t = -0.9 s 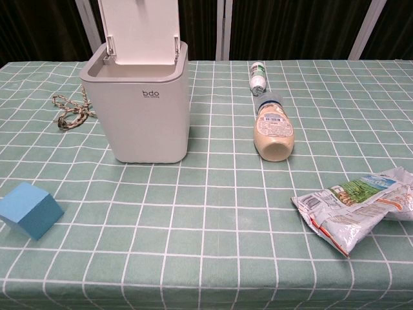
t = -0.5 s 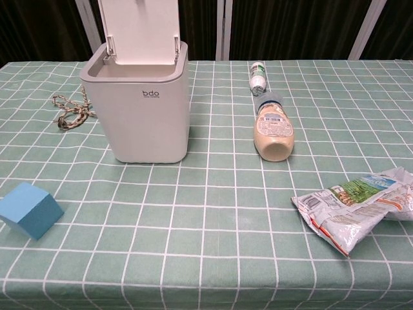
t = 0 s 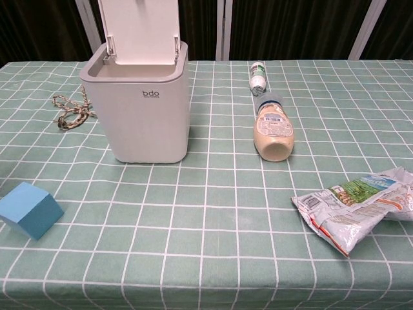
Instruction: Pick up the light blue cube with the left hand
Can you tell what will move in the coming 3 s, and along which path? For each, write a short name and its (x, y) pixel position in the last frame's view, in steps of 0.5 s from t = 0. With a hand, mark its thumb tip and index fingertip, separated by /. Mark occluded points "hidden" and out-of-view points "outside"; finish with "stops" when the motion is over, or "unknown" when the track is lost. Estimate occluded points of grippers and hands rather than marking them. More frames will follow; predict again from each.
light blue cube: (30, 211) (30, 211) (30, 211) (28, 205) (0, 60) (83, 46) (132, 37)
left black robot hand: outside (0, 229)/(50, 166) (12, 238)/(59, 187) (21, 223)/(45, 187) outside outside (116, 44)/(106, 0)

